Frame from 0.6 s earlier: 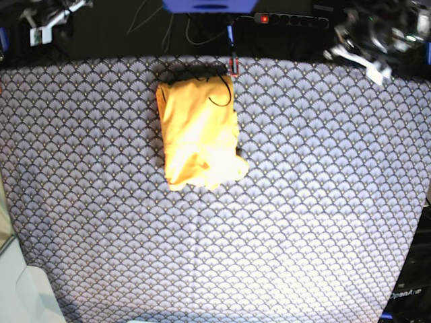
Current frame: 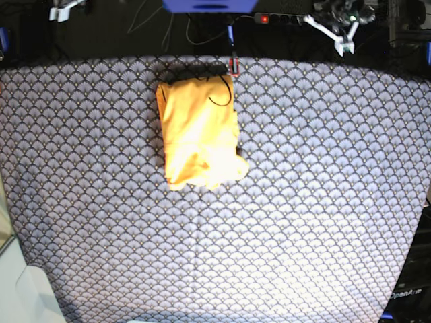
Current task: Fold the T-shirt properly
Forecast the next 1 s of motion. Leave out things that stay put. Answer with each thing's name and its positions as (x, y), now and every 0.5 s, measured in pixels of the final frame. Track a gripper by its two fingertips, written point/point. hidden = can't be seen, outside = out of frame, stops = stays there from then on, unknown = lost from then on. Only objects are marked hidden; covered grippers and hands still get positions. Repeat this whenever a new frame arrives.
robot's left gripper: (315, 22)/(315, 22) (298, 5)/(297, 5) (292, 17)/(292, 17)
robot's right gripper: (90, 12)/(90, 12) (109, 8)/(108, 8) (107, 11)/(107, 12)

